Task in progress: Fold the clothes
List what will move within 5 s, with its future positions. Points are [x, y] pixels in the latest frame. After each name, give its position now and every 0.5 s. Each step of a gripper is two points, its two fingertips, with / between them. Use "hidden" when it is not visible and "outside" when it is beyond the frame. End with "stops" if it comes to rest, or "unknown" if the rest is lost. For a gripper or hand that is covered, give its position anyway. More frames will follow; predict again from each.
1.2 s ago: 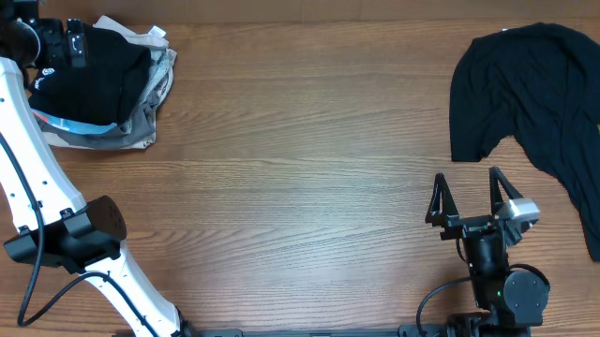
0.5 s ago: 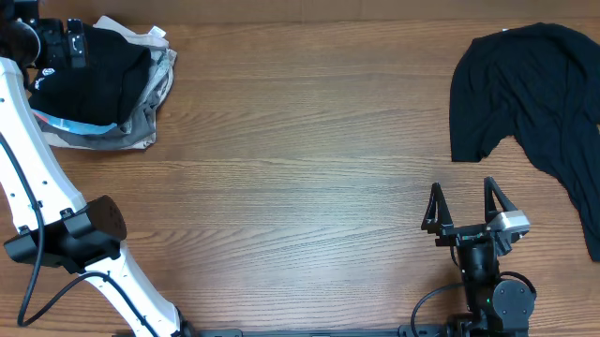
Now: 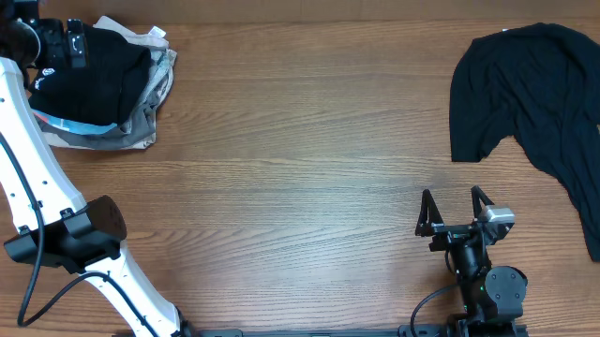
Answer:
robot's left gripper: [27, 49]/[86, 46] [27, 49]/[86, 46] [28, 49]/[87, 46] [111, 64]/[172, 76] [108, 148]/[173, 160] [118, 166]/[183, 179] [147, 170]/[205, 184] [157, 180]/[213, 193] [162, 185]/[216, 197] [174, 192]/[224, 206] [174, 192]/[224, 206]

